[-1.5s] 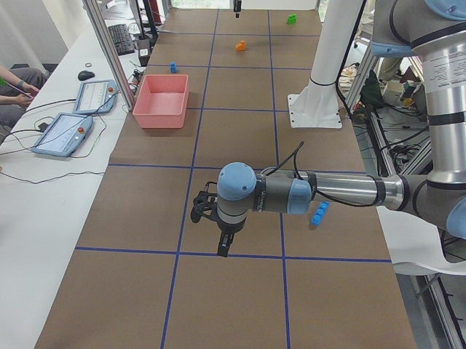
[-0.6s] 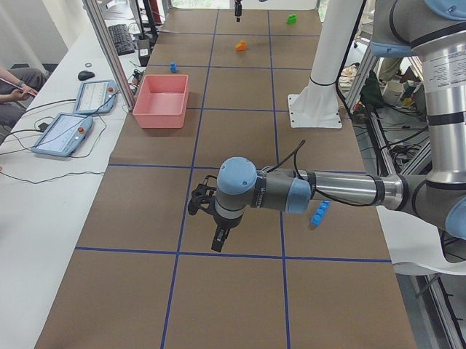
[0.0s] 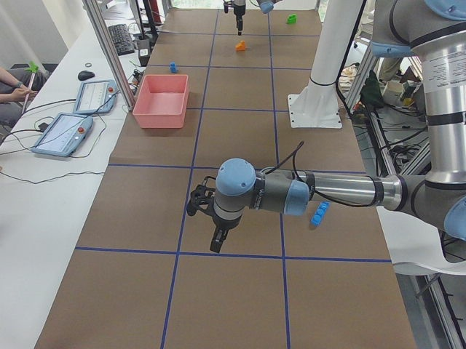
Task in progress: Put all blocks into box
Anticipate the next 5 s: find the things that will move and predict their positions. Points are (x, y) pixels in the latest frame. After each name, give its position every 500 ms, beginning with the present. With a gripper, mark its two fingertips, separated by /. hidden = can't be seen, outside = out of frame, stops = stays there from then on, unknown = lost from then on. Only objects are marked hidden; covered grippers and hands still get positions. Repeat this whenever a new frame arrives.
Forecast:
orange block: (240, 46) (240, 46) (240, 46) (237, 44) (235, 42) (216, 48) (194, 55) (172, 63) (170, 75) (172, 88) (173, 97)
robot's left gripper: (217, 247)/(227, 222) (216, 247)/(227, 222) (216, 246)/(227, 222) (216, 246)/(227, 221) (217, 244)/(227, 219) (212, 239)/(223, 214) (208, 235)/(220, 211) (208, 235)/(219, 211) (208, 234)/(219, 210) (208, 233)/(220, 209) (206, 227)/(220, 204)
robot's right gripper: (240, 35)/(239, 28) (240, 46)/(239, 39) (242, 47)/(241, 43) (243, 47)/(243, 45) (236, 44)/(236, 42) (217, 48)/(217, 45) (191, 54)/(192, 51) (171, 64)/(173, 61) (171, 78)/(172, 74) (171, 81)/(173, 73) (169, 71)/(172, 61)

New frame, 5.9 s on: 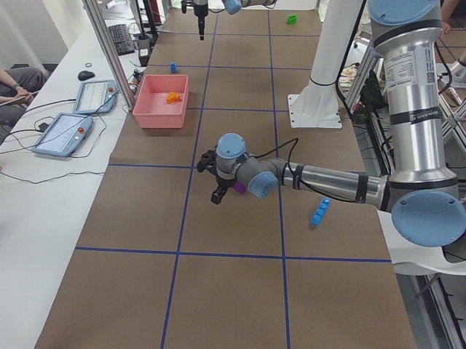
purple block: (239, 186) (239, 186) (239, 186) (236, 175) (216, 135) (187, 99) (176, 91) hidden hidden hidden hidden
robot's left gripper: (219, 200)/(231, 184) (229, 187)/(239, 172) (230, 184)/(237, 174) (230, 180)/(233, 175) (212, 136)/(212, 130) (179, 97)/(178, 92) (159, 97)/(158, 92) (162, 104)/(162, 92) (174, 109)/(176, 95) stops
robot's right gripper: (205, 39)/(204, 31) (217, 36)/(216, 28) (218, 37)/(217, 29) (217, 37)/(216, 29) (207, 41)/(206, 33) (194, 48)/(194, 40) (185, 54)/(185, 46) (178, 59)/(179, 52) (174, 65)/(175, 57) (176, 69)/(177, 63) (174, 67)/(174, 63)

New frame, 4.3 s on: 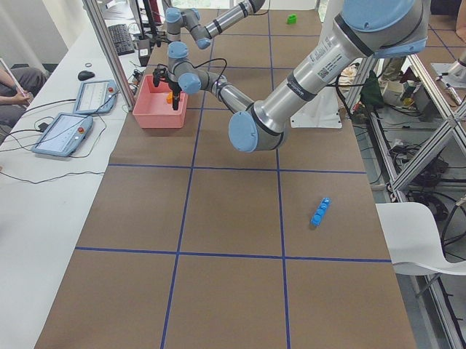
small blue block: hidden hidden hidden (155, 60) (159, 79) (162, 93) stops
robot's left gripper: (176, 110)/(177, 96) (176, 110)/(178, 96) (179, 115)/(181, 101) (188, 132)/(193, 117) (190, 135)/(195, 120) (192, 137)/(196, 121) (209, 152)/(215, 136) (233, 178)/(242, 162) (264, 200)/(274, 184) (301, 208)/(301, 190) (314, 210)/(307, 192)
robot's right gripper: (175, 68)/(176, 61) (176, 68)/(176, 65) (167, 61)/(168, 58) (152, 55)/(154, 53) (155, 70)/(157, 67) (159, 74)/(164, 66) (171, 60)/(176, 51) (196, 43)/(198, 34) (219, 31)/(219, 22) (225, 27)/(225, 19) (225, 26)/(225, 18)

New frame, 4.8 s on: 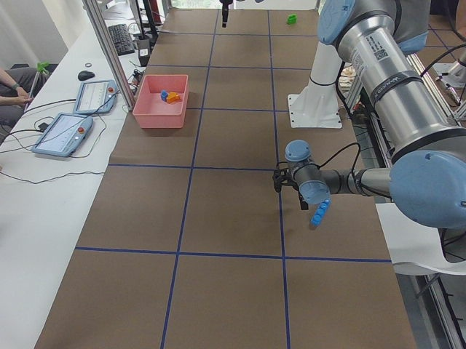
long blue block: (320, 212) (322, 213) (323, 214) (325, 214) (325, 214) (309, 189) (288, 161) (263, 139) (237, 120) (210, 104) (189, 94)
robot's left gripper: (311, 209)/(306, 191) (319, 216)/(310, 199) (327, 222)/(318, 206) (328, 218)/(324, 211) (328, 211)/(325, 205) (319, 187)/(316, 181) (290, 165)/(289, 158) (263, 143)/(263, 136) (237, 123)/(238, 117) (210, 107)/(210, 102) (183, 96)/(183, 91)
robot's right gripper: (225, 26)/(225, 18) (225, 26)/(224, 18) (224, 26)/(224, 17) (224, 26)/(224, 17) (224, 26)/(224, 18) (225, 26)/(224, 18) (227, 24)/(226, 16) (232, 16)/(230, 8) (239, 10)/(236, 3) (242, 7)/outside (247, 6)/(243, 0)

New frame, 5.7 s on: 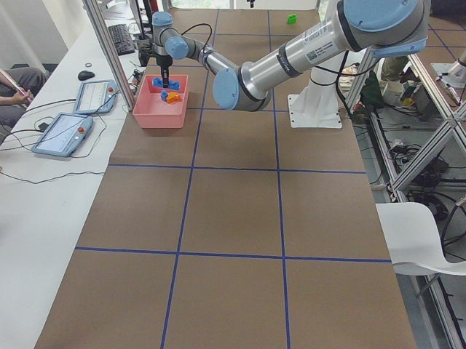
long blue block: (166, 84) (167, 91) (168, 97) (169, 104) stops
green block: (291, 19) (291, 19) (291, 19) (291, 19) (291, 19) (289, 19) (286, 20) (284, 20) (264, 16) (241, 11) (218, 16)
robot's left gripper: (166, 88)/(166, 84) (168, 91)/(167, 81) (174, 94)/(176, 81) (187, 126)/(193, 112) (198, 149)/(206, 135) (198, 149)/(207, 135) (198, 148)/(207, 134) (200, 146)/(208, 132) (204, 143)/(212, 129) (206, 142)/(214, 127) (200, 152)/(210, 137)
robot's right gripper: (253, 8)/(250, 2) (256, 8)/(252, 2) (264, 9)/(260, 3) (278, 13)/(274, 7) (292, 18)/(288, 12) (296, 20)/(291, 14) (294, 20)/(292, 18) (288, 21)/(286, 19) (268, 19)/(266, 17) (239, 10)/(238, 8) (215, 17)/(215, 15)

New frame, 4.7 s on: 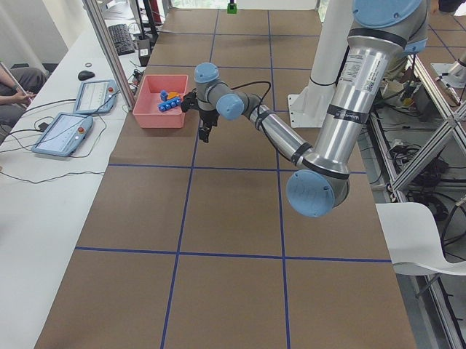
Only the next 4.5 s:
green block: (232, 9) (210, 21) (194, 38) (179, 57) (170, 74) (172, 88) (174, 103) (175, 112) stops
robot's left gripper: (205, 143)/(214, 128) (195, 161)/(207, 146) (192, 171)/(205, 155) (192, 172)/(205, 155) (192, 173)/(205, 156) (192, 175)/(205, 158) (193, 177)/(205, 160) (197, 196)/(209, 178) (203, 236)/(216, 214) (208, 252)/(220, 228)
robot's right gripper: (228, 10)/(228, 8) (207, 23)/(208, 21) (189, 40)/(190, 38) (174, 55)/(176, 52) (169, 78)/(170, 75) (173, 92)/(175, 85) (172, 93)/(177, 83) (171, 77)/(176, 68) (178, 52)/(181, 45) (193, 27)/(193, 19)

